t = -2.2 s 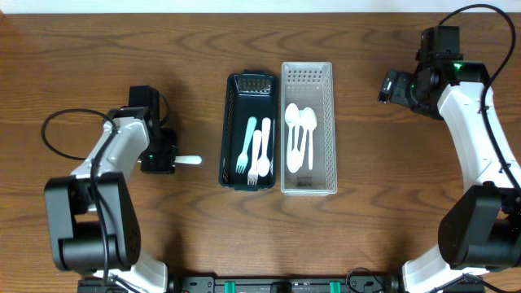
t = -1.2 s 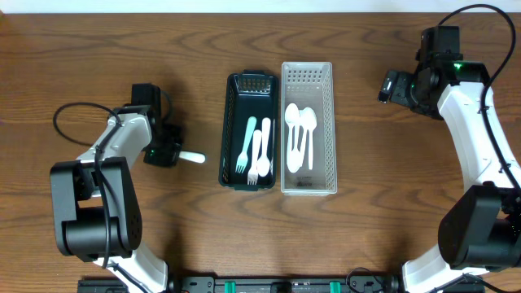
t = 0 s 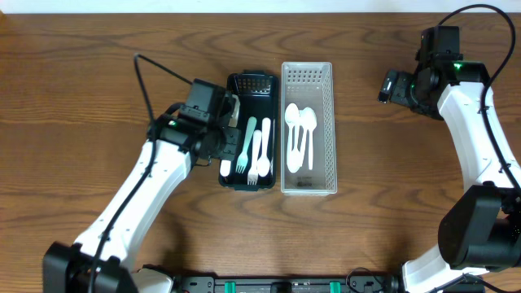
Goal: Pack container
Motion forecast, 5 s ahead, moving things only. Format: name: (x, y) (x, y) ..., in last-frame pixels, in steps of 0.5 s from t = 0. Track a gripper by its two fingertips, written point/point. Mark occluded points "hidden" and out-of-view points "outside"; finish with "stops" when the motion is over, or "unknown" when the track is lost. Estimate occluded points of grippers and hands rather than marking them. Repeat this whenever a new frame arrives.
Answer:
white plastic fork: (229, 146) (233, 149) (234, 150) (236, 150) (238, 151) (240, 151) stops
robot's left gripper: (228, 143)/(231, 143) (226, 145)/(248, 150) (196, 125)/(222, 132) (192, 134)/(202, 137) (211, 140)/(220, 143) (196, 143)/(206, 146) (143, 128)/(158, 131) (117, 147)/(168, 164) stops

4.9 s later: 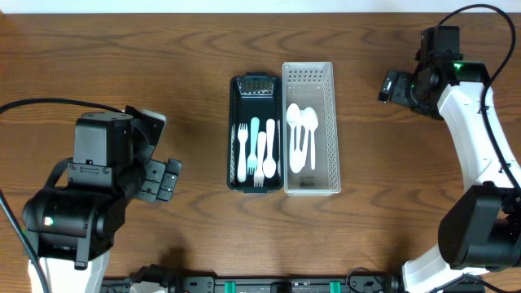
robot's left gripper: (117, 149)/(168, 165) (117, 149)/(168, 165) (117, 149)/(168, 165) (117, 149)/(168, 165) (117, 149)/(168, 165) (115, 120)/(169, 133) (143, 163)/(188, 173) (149, 174)/(192, 183) stops

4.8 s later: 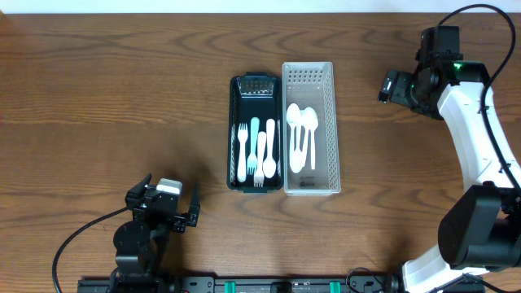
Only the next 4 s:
robot's right gripper: (385, 93)/(424, 106) (386, 91)/(426, 104) (423, 55)/(472, 67) (401, 144)/(445, 152) (400, 156)/(446, 163) (393, 162)/(437, 169) (388, 163)/(431, 168) stops

